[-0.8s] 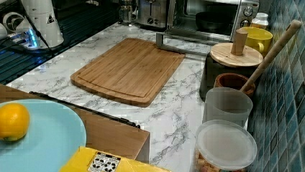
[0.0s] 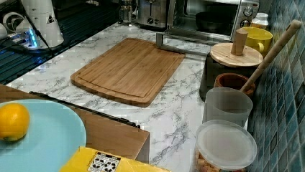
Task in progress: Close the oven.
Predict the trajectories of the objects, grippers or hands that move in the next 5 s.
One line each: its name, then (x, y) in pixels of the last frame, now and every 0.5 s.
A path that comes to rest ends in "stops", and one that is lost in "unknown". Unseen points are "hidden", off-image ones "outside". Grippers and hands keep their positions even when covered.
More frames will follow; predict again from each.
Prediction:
glass toaster oven door: (196, 42) (196, 42) (196, 42) (196, 42) (196, 42) (196, 41) (196, 41) (196, 41) (196, 41) (197, 34) (199, 27)

